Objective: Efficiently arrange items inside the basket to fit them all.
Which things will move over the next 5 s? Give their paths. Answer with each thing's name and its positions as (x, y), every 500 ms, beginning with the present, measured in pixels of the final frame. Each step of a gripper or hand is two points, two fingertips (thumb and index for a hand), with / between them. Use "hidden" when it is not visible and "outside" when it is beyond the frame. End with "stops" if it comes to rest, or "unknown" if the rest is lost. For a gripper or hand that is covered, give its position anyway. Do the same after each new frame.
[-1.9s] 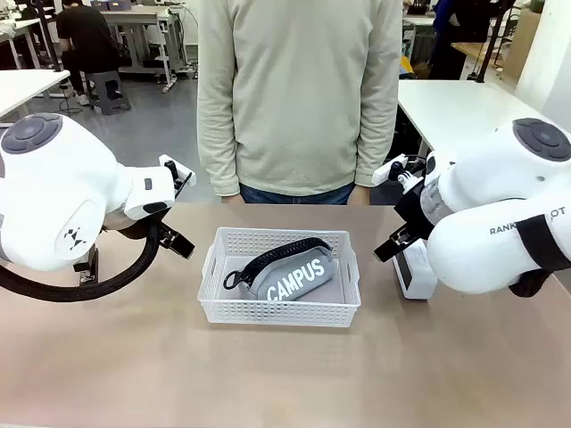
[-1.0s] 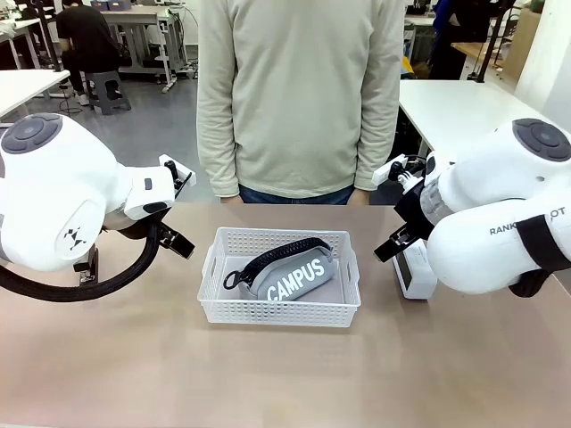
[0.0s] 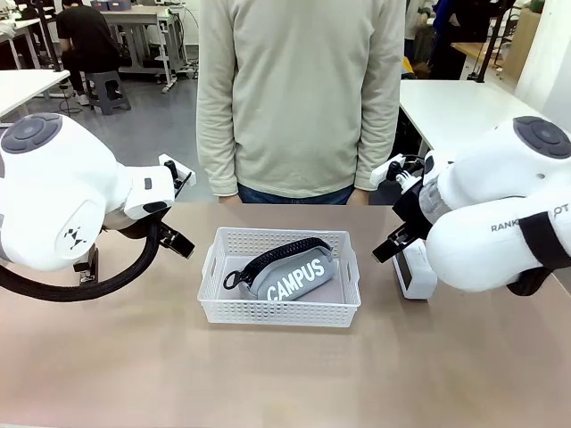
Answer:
gray CAMPUS pencil case: (287, 271) (287, 271) (287, 271) (297, 264) (316, 258) (327, 272) stops
hand on the left: (243, 216)/(235, 230) (253, 186)/(249, 200) (266, 208)/(248, 224) (294, 252)/(263, 275) (323, 233)/(309, 258) (327, 241)/(313, 264) (280, 232)/(269, 252) (233, 223)/(224, 239) (216, 219)/(208, 235) (218, 218)/(211, 233) (233, 217)/(226, 232)
hand on the right: (345, 212)/(352, 226) (336, 187)/(340, 199) (320, 198)/(321, 214) (305, 225)/(311, 249) (310, 210)/(323, 234) (313, 219)/(333, 241) (319, 215)/(333, 233) (324, 210)/(334, 225) (327, 208)/(334, 223) (327, 210)/(335, 224) (338, 210)/(345, 224)
robot's left gripper: (189, 254)/(157, 235) (169, 196)/(132, 192) outside outside outside outside stops
robot's right gripper: (404, 236)/(375, 257) (453, 207)/(423, 208) outside outside outside outside outside (485, 221)/(442, 201) (468, 237)/(422, 227) (453, 249)/(406, 244) (438, 262)/(396, 255)

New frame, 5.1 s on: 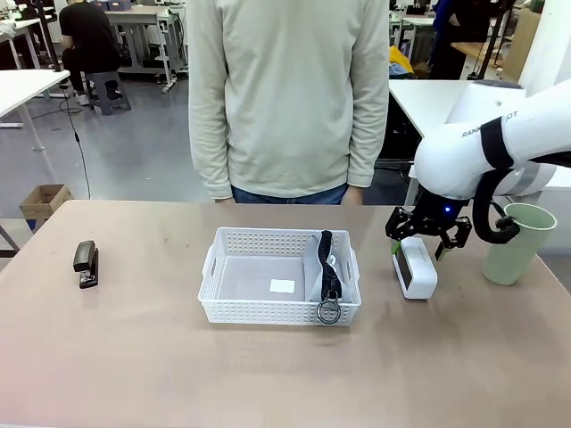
white digital clock: (415, 267) (415, 267) (415, 267) (415, 267) (413, 268) (420, 264) (437, 248) (414, 256) (362, 260) (309, 264) (266, 267)
robot's right gripper: (436, 261)/(394, 253) (432, 268)/(391, 260) (431, 279)/(390, 272) (410, 277)/(406, 276) (420, 279)/(398, 275) (424, 271)/(401, 268) (441, 260)/(417, 258) (430, 266)/(407, 264) (369, 221)/(348, 228) (293, 232)/(277, 244) (275, 267)/(260, 281)

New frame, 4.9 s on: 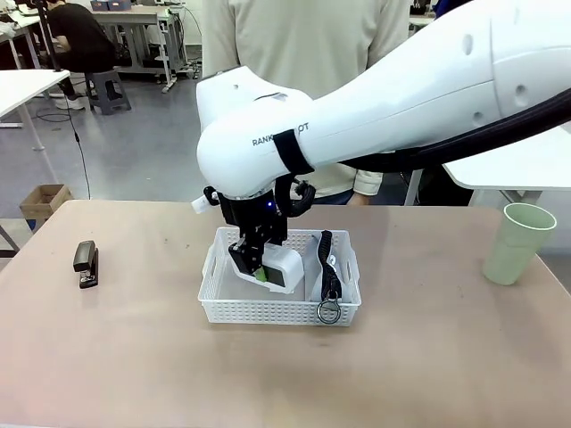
white digital clock: (267, 267) (264, 267) (265, 268) (268, 272) (268, 272) (268, 272) (268, 272) (267, 273) (264, 280) (261, 297) (261, 298)
hand on the left: outside outside outside outside outside (256, 196)/(251, 207) (259, 204)/(251, 221) (260, 225)/(252, 248) (256, 253)/(255, 279) (255, 254)/(250, 285) (260, 206)/(254, 219)
hand on the right: (347, 213)/(354, 227) (346, 213)/(353, 227) (345, 213)/(352, 227) (345, 213)/(352, 227) (345, 213)/(352, 227) (339, 197)/(340, 210) (303, 208)/(309, 223) (271, 241)/(283, 253) (264, 276)/(276, 285) (275, 257)/(273, 281) (292, 193)/(293, 204)
robot's right gripper: (277, 265)/(262, 279) (272, 267)/(258, 280) (273, 269)/(258, 281) (277, 270)/(259, 285) (278, 249)/(252, 271) (326, 190)/(294, 200) (445, 219)/(425, 195) (541, 202)/(554, 154) (519, 209)/(522, 164) (523, 208)/(528, 163) (524, 208)/(528, 163)

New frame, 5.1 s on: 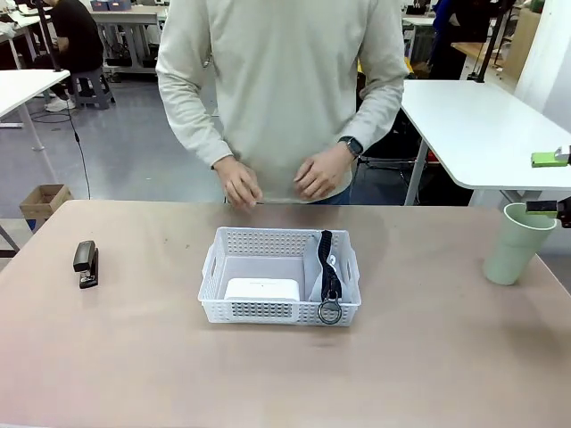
hand on the left: (260, 196)/(254, 206) (230, 204)/(225, 218) (216, 218)/(209, 233) (216, 218)/(209, 233) (223, 216)/(215, 232) (234, 214)/(226, 230) (247, 215)/(239, 230) stops
hand on the right: (295, 180)/(297, 188) (319, 206)/(326, 219) (315, 207)/(322, 221) (318, 209)/(325, 223) (321, 209)/(328, 223) (332, 210)/(339, 224) (355, 213)/(361, 227) (353, 214)/(360, 229) stops
robot's left gripper: outside (28, 149)/outside (61, 231)/(11, 230) (64, 225)/(15, 226) (73, 246)/(25, 253) (93, 256)/(49, 260) (102, 259)/(59, 264) (109, 258)/(64, 268) (109, 268)/(65, 278) (94, 273)/(86, 275) (97, 270)/(80, 273)

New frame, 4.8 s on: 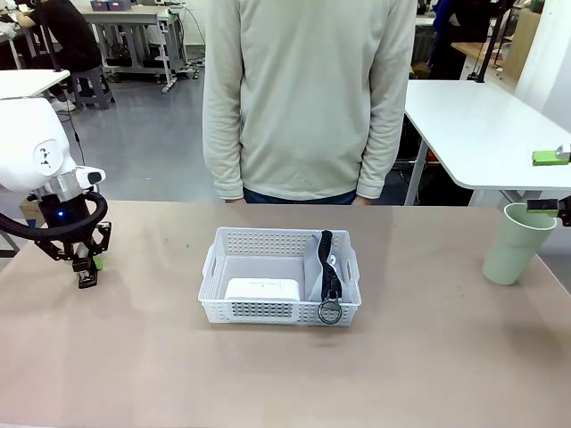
black stapler: (86, 264) (85, 264) (44, 256) (41, 248) (95, 243) (156, 237) (247, 226) (266, 245) (264, 267) (263, 274) (262, 271)
robot's left gripper: (90, 272)/(88, 272) (96, 270)/(80, 273) (59, 252)/(40, 253) (29, 253)/(14, 250) (38, 265)/(22, 263) (172, 246)/(160, 237) (262, 228)/(255, 217) (272, 248)/(265, 238) (271, 277)/(264, 267) (268, 284)/(261, 273) (267, 279)/(261, 268)

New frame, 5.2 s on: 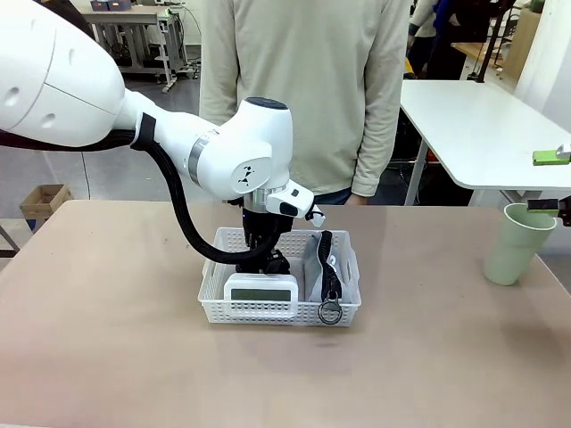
black stapler: (261, 270) (261, 270) (261, 270) (261, 270) (261, 271) (262, 276) (262, 280) (262, 284) stops
hand on the left: outside outside outside outside (262, 180)/(262, 195) (258, 213)/(258, 229) (255, 246)/(255, 263) (253, 253)/(251, 269) (247, 209)/(245, 222) (238, 186)/(237, 198) (238, 206)/(232, 220)
hand on the right: (344, 214)/(352, 228) (345, 214)/(352, 228) (343, 210)/(350, 223) (332, 187)/(337, 199) (320, 176)/(323, 187) (301, 211)/(304, 224) (282, 245)/(284, 261) (269, 257)/(274, 274) (278, 217)/(284, 231) (301, 188)/(304, 199) (310, 206)/(316, 220)
robot's left gripper: (271, 283)/(256, 258) (268, 285)/(255, 263) (273, 274)/(255, 249) (267, 191)/(242, 169) (35, 159)/(29, 158) outside outside outside stops
robot's right gripper: (525, 207)/(530, 161) (525, 207)/(530, 161) (525, 207)/(530, 161) (525, 207)/(530, 161) (525, 207)/(530, 161) (525, 207)/(530, 161) (525, 207)/(530, 161) (525, 207)/(530, 161) (525, 207)/(530, 161) (525, 208)/(530, 162) outside

